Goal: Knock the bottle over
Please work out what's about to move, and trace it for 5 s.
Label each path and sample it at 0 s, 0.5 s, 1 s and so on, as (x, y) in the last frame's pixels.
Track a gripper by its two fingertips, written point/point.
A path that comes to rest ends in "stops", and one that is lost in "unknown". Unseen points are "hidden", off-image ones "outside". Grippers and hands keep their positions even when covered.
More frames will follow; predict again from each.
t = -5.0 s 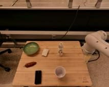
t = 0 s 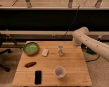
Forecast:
small clear plastic bottle: (61, 49) (61, 49) (60, 49) (60, 49) (60, 49) (60, 49) (60, 49) (60, 49) (61, 49) (59, 49) (58, 49)
robot's right gripper: (73, 48)/(73, 48) (70, 48)/(69, 48) (66, 48)/(65, 48) (64, 49)/(63, 48) (67, 49)/(66, 49) (64, 49)/(64, 49) (64, 50)/(64, 49) (64, 50)/(64, 49) (64, 50)/(64, 49) (64, 49)/(63, 48) (61, 48)/(60, 48)

